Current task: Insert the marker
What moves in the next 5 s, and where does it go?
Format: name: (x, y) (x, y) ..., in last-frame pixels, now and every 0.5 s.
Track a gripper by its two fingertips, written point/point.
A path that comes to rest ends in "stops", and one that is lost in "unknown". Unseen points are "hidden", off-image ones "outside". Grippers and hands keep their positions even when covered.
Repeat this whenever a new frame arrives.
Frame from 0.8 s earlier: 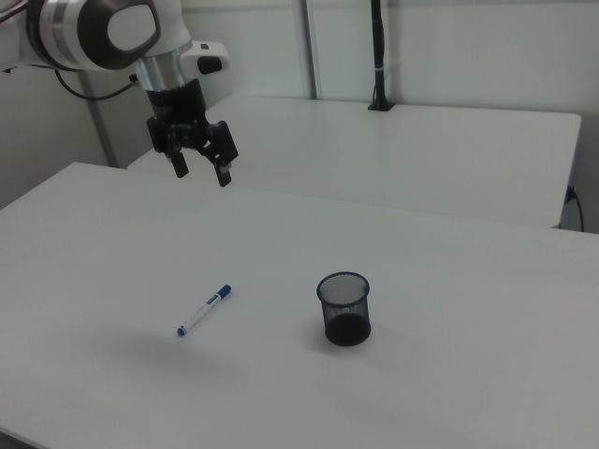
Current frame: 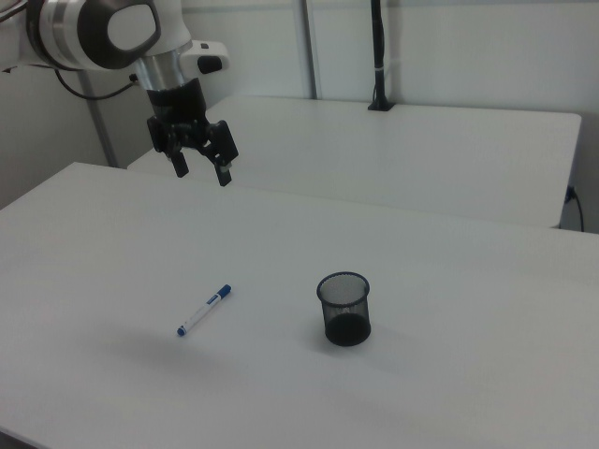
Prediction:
blue and white marker: (204, 311) (204, 311) (204, 311) (204, 311) (204, 311) (204, 311) (204, 311) (204, 310) (218, 283) (263, 242) (304, 243)
gripper: (226, 183)/(187, 175) (226, 183)/(187, 175) (226, 183)/(187, 175) (227, 191)/(183, 187) (223, 229)/(180, 225) (231, 272)/(195, 264) (236, 290)/(210, 282) (231, 296)/(220, 292) (237, 276)/(231, 274) (289, 214)/(282, 212) (340, 199)/(332, 197)

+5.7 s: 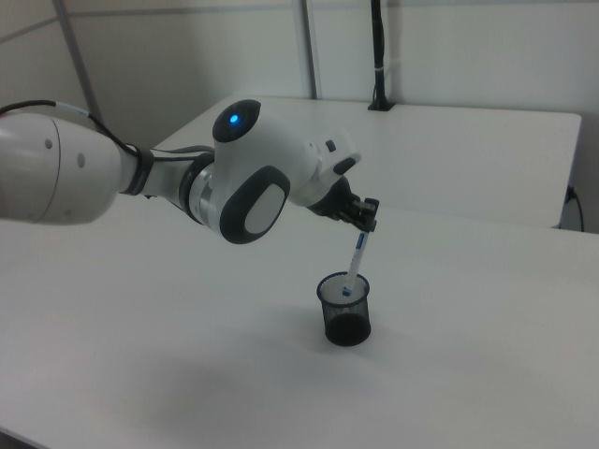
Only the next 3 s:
blue and white marker: (357, 258) (351, 270) (348, 280) (349, 290) (349, 300) stops
gripper: (374, 225)/(366, 224) (366, 243)/(358, 242) (372, 244)/(349, 241) (379, 218)/(338, 210) (305, 184)/(266, 172) (225, 185)/(186, 171) (228, 180)/(189, 169)

